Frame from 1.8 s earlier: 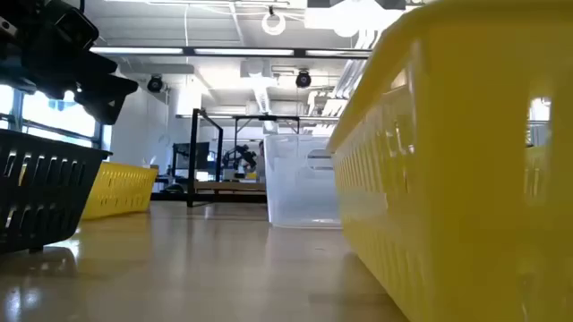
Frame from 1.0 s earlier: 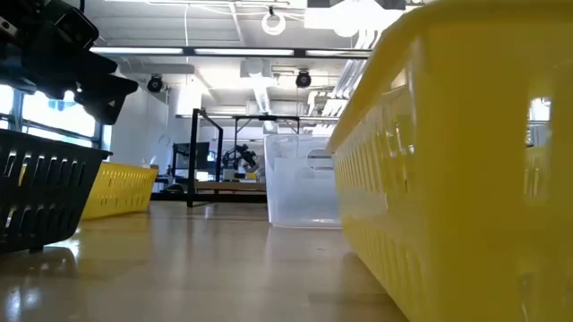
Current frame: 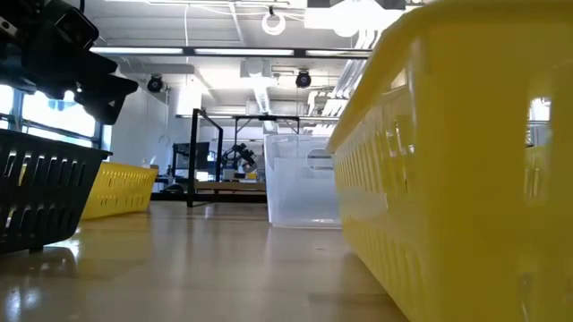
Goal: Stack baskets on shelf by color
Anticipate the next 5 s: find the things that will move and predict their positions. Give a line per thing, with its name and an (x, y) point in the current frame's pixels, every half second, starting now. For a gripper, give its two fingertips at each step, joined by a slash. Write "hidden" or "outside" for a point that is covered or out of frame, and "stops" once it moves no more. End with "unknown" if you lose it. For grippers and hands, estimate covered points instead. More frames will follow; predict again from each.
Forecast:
robot's left gripper: (137, 89)/(119, 73) (137, 89)/(119, 73) (137, 89)/(119, 73) (138, 87)/(120, 69) (140, 90)/(123, 72) (144, 92)/(130, 75) (145, 94)/(135, 74) (145, 99)/(137, 76) stops
robot's right gripper: (480, 71)/(469, 80) (480, 71)/(469, 80) (480, 71)/(469, 80) (480, 71)/(469, 80) (456, 57)/(451, 68) (452, 24)/(450, 35) outside/(421, 1) outside (342, 18)/(342, 36) (338, 90)/(330, 106) (344, 160)/(335, 167)

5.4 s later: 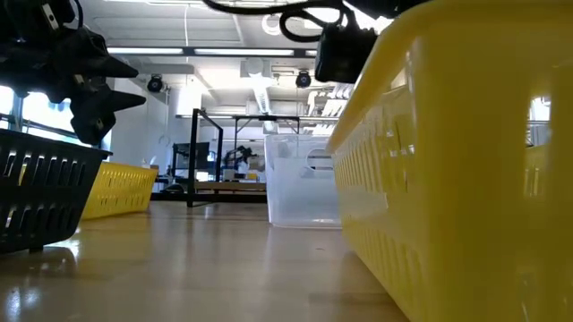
clear plastic bin: (319, 181) (324, 147) (329, 114) (339, 63) (350, 43) (367, 73) (381, 122) (382, 160) (378, 171) (376, 175) (377, 175)
robot's right gripper: (357, 202)/(347, 203) (367, 219)/(367, 219) (353, 131)/(353, 131) (342, 23)/(342, 23) (333, 36)/(333, 36) (363, 94)/(363, 94) (371, 144)/(371, 144) (378, 160)/(378, 160) (380, 172)/(380, 172) stops

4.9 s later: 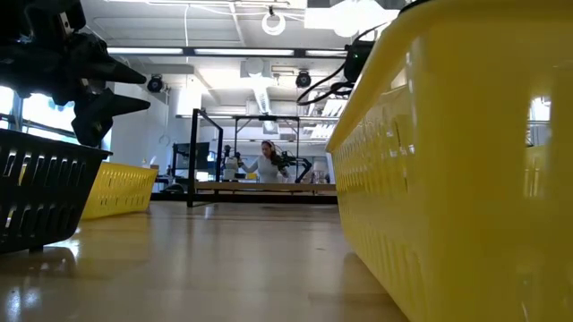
yellow slotted basket: (100, 190) (100, 190) (100, 190) (100, 190) (100, 190) (100, 190) (100, 190) (100, 190) (101, 189) (102, 184) (132, 165)
robot's left gripper: (151, 106)/(147, 85) (151, 106)/(148, 85) (150, 106)/(147, 84) (146, 104)/(141, 81) (139, 69)/(129, 42) (136, 41)/(124, 18) (108, 71)/(91, 49) (82, 117)/(58, 100) (66, 168)/(40, 161) (56, 186)/(49, 185) (114, 109)/(114, 108)
robot's right gripper: (380, 172)/(380, 172) (379, 172)/(378, 172) (378, 160)/(376, 160) (373, 134)/(372, 134) (350, 97)/(350, 99) (341, 78)/(343, 81) stops

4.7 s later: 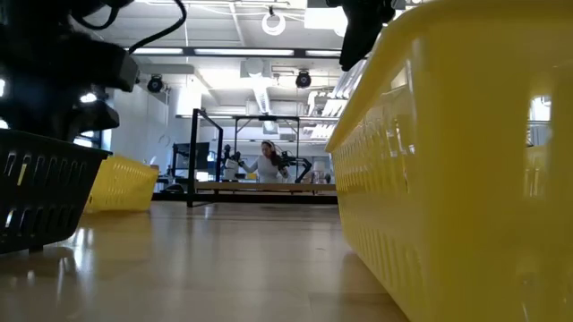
yellow slotted basket: (103, 182) (151, 153) (198, 124) (238, 107) (240, 139) (232, 159) (232, 165) stops
robot's left gripper: (61, 174)/(59, 173) (166, 66)/(166, 66) (229, 64)/(229, 64) (237, 108)/(237, 108) (237, 139)/(237, 139) (229, 158)/(229, 158) (230, 159)/(229, 159) (230, 159)/(230, 160) (231, 159)/(231, 160) (231, 158)/(229, 162) (229, 147)/(227, 152)

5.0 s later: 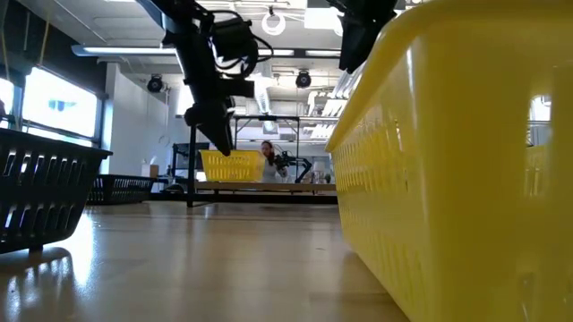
black slotted basket: hidden hidden hidden hidden hidden hidden hidden hidden hidden (448, 40) (374, 35)
robot's left gripper: (229, 147)/(227, 152) (235, 99)/(233, 101) (231, 48)/(228, 35) (222, 29)/(216, 8) (218, 27)/(215, 3) (218, 27)/(215, 3) (218, 27)/(215, 3) (219, 27)/(215, 4) (219, 28)/(215, 4) (222, 31)/(218, 11) (223, 50)/(224, 40)
robot's right gripper: (341, 78)/(346, 80) (347, 72)/(353, 75) (411, 38)/(415, 46) outside outside outside outside outside outside outside outside

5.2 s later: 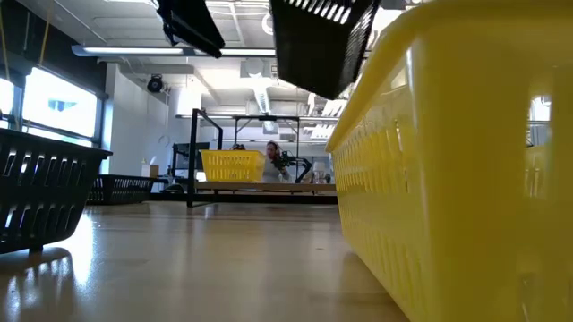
black slotted basket: (324, 32) (302, 66) (298, 101) (298, 133) (300, 152) (300, 159) (303, 166) stops
robot's left gripper: (220, 56)/(222, 47) (215, 55)/(222, 48) (197, 69)/(204, 63) (172, 77)/(178, 70) (171, 75)/(178, 67) (170, 74)/(176, 65) (168, 75)/(173, 66) (151, 69)/(155, 57) (101, 44)/(92, 23) outside outside
robot's right gripper: (342, 20)/(342, 20) (315, 73)/(315, 73) (311, 105)/(311, 105) (309, 136)/(309, 136) (315, 159)/(315, 159) (311, 160)/(311, 160) (311, 160)/(311, 158) (306, 125)/(308, 125) (315, 104)/(318, 105) (324, 90)/(327, 92) (342, 74)/(341, 78)

